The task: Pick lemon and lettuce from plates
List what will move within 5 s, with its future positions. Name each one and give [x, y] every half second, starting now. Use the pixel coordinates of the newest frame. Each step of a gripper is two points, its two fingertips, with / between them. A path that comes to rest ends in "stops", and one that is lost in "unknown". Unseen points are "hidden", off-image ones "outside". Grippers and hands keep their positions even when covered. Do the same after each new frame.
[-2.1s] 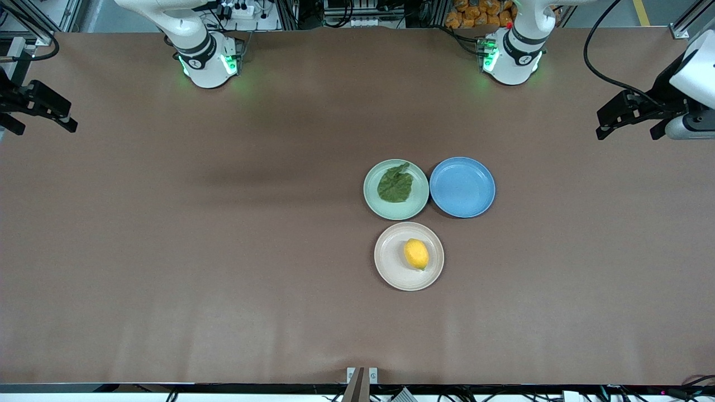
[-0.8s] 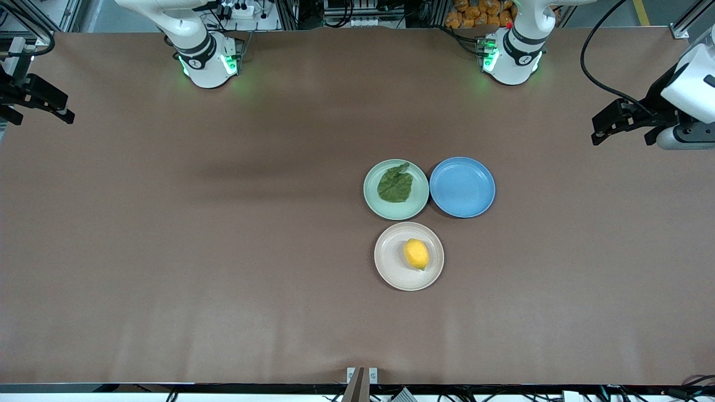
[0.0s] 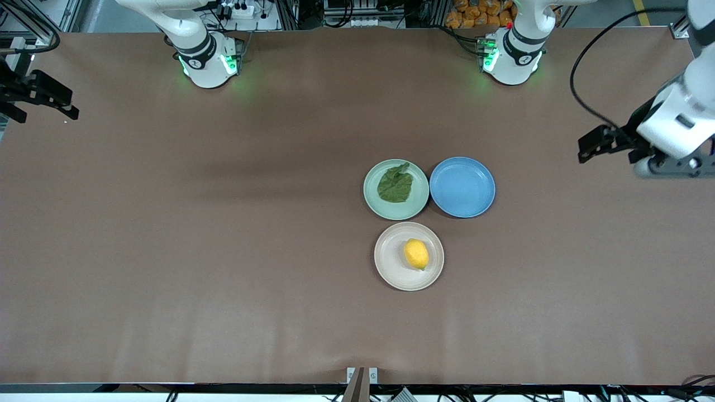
yellow lemon: [416, 254] [416, 254] [416, 254] [416, 254] [416, 254] [416, 254] [416, 254] [420, 256] [442, 261] [478, 261] [527, 252]
green lettuce leaf: [394, 184] [394, 184] [394, 184] [394, 184] [394, 184] [394, 184] [394, 184] [395, 184] [397, 183] [385, 178] [321, 183]
robot's left gripper: [581, 161]/[626, 160] [524, 212]/[562, 205] [473, 248]/[507, 238] [435, 262]/[466, 254] [416, 266]/[445, 260] [405, 260]/[434, 254] [401, 255]/[422, 251] [404, 260]/[424, 256] [426, 263]/[447, 258] [464, 266]/[486, 258] [520, 259]/[541, 248]
robot's right gripper: [28, 119]/[76, 115] [41, 123]/[88, 119] [168, 153]/[210, 150] [291, 175]/[326, 180] [348, 167]/[379, 174] [377, 175]/[405, 182] [385, 182]/[409, 187] [386, 188]/[403, 190] [394, 189]/[395, 189] [386, 182]/[387, 182] [319, 185]/[320, 185]

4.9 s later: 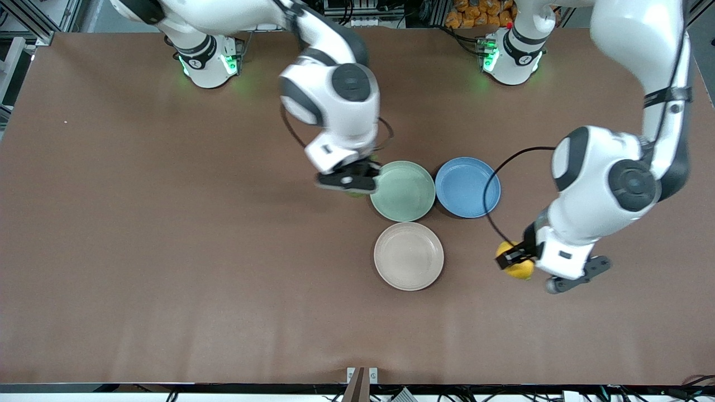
yellow lemon: [515, 260] [558, 233] [577, 221] [561, 229] [551, 234] stops
green lettuce leaf: [360, 178] [224, 197] [148, 217] [156, 238] [162, 251] stops
robot's left gripper: [501, 265]/[523, 255] [558, 236]/[581, 225] [562, 219]/[585, 213] [547, 233]/[570, 228] [543, 237]/[564, 233] [546, 244]/[577, 238] [542, 240]/[576, 235] [552, 218]/[589, 213] [569, 190]/[611, 184] [579, 153]/[626, 149] [589, 144]/[638, 141]
robot's right gripper: [353, 183]/[353, 183] [217, 201]/[218, 201] [118, 220]/[119, 220] [142, 251]/[143, 251] [158, 255]/[159, 255] [153, 258]/[161, 259] [94, 248]/[129, 252] [58, 214]/[101, 218] [28, 178]/[76, 182] [28, 164]/[74, 167] [29, 153]/[74, 155]

